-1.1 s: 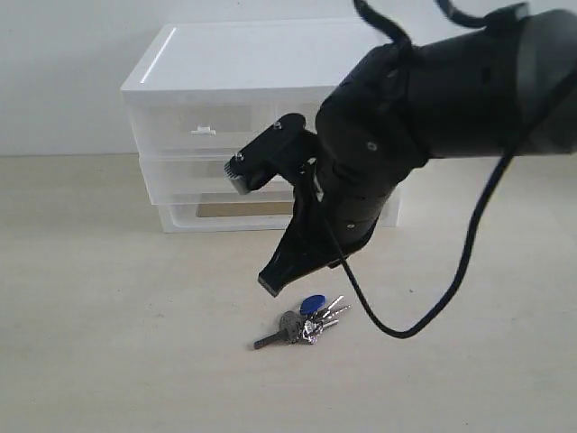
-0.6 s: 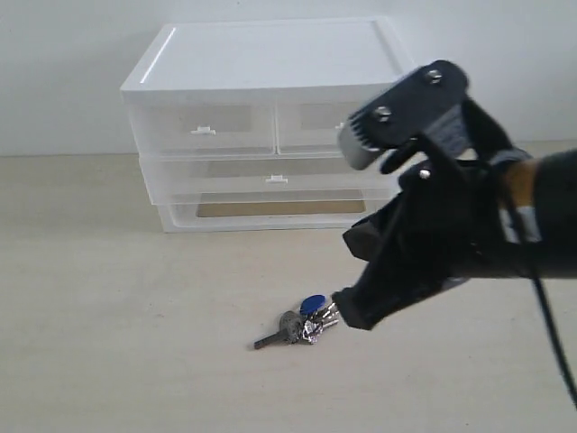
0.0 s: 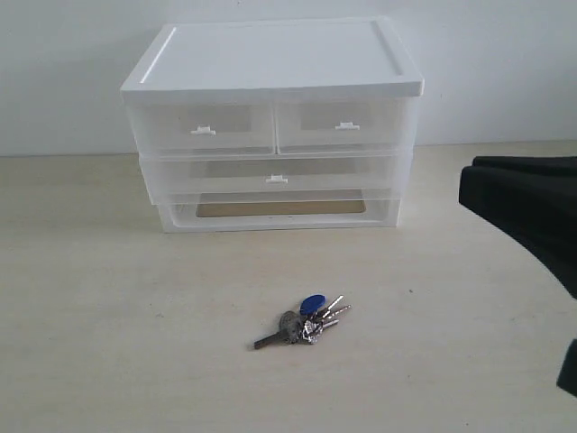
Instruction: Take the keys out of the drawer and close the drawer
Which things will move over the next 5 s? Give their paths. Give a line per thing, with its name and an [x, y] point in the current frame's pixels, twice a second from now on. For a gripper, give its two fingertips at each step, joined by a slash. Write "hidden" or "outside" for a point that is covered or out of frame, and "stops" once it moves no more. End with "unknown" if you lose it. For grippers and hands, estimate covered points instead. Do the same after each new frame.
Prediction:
robot's right gripper: [466, 181]/[470, 177] [466, 179]/[470, 175] [466, 179]/[470, 175] [466, 179]/[470, 175] [467, 178]/[471, 174] [465, 154]/[469, 149] outside outside outside outside outside

